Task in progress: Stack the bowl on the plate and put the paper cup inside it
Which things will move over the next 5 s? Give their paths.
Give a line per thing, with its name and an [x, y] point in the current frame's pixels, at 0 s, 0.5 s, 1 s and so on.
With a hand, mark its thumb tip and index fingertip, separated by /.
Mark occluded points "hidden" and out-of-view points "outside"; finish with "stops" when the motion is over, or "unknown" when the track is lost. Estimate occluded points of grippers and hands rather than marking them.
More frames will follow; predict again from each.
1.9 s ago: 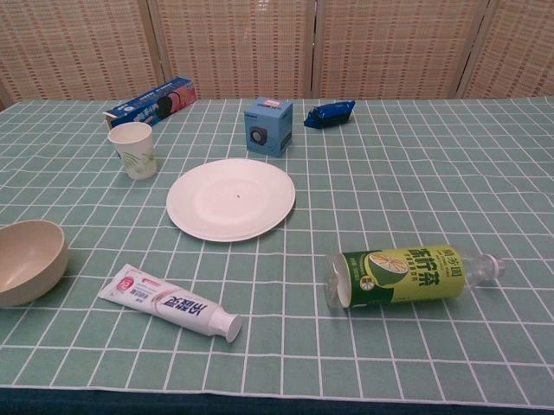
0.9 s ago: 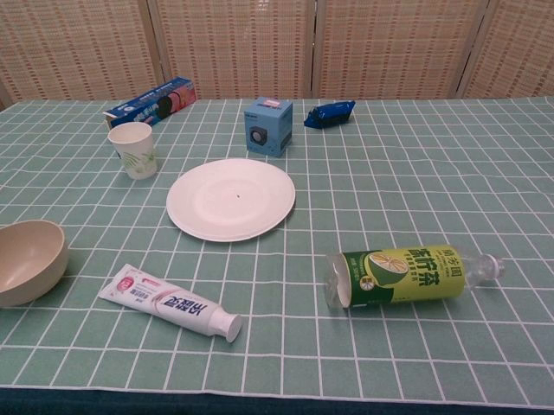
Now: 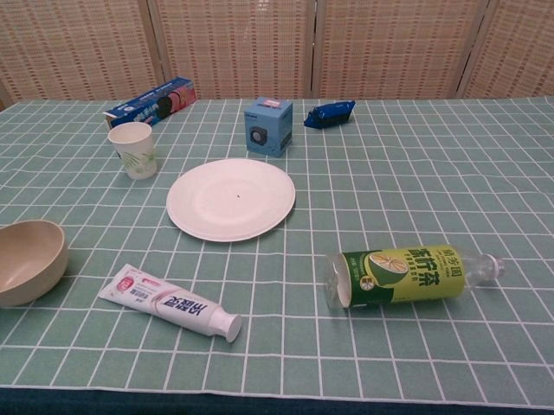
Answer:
beige bowl: [20, 262] [20, 262] [20, 262] [24, 259] [38, 244] [109, 183] [192, 181] [230, 179] stops
five-fingered robot hand: outside [0, 298]/[6, 278] [0, 303]/[6, 286] [0, 295]/[0, 284] [0, 283]/[2, 273] [74, 215]/[75, 205] [160, 208]/[163, 199] [202, 200]/[204, 192] [201, 194]/[217, 179] [155, 164]/[184, 132] [138, 147]/[170, 101]

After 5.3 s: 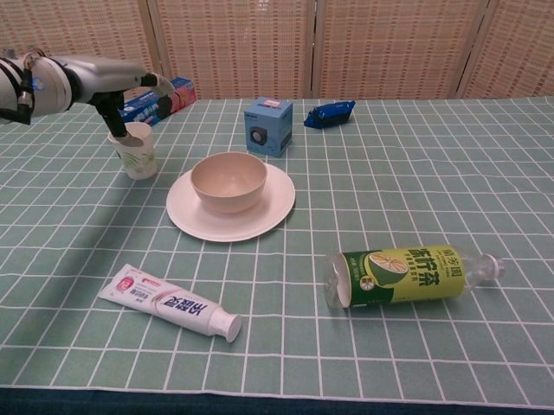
white paper cup with green print: [135, 150] [135, 150] [135, 150] [136, 150] [142, 141] [184, 131] [226, 134] [231, 154] [229, 170] stops
five-fingered robot hand: [143, 144]/[174, 93] [143, 154]/[172, 113] [139, 160]/[163, 128] [140, 161]/[157, 139] [145, 152]/[163, 132] [185, 142]/[207, 121] [227, 147]/[251, 126] [231, 170]/[256, 148] [234, 186]/[263, 149] [188, 153]/[223, 105] [62, 133]/[92, 76]

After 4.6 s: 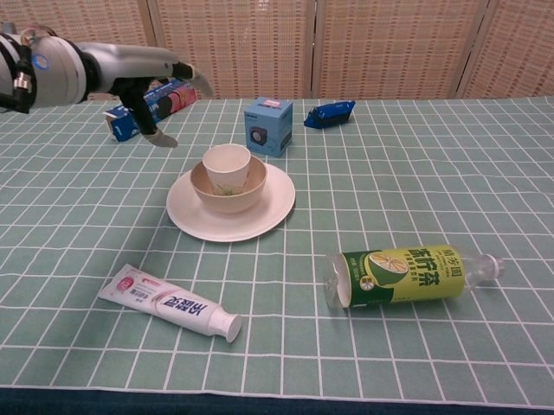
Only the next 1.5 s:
five-fingered robot hand: [177, 144]/[212, 95] [34, 131]/[61, 72] outside outside

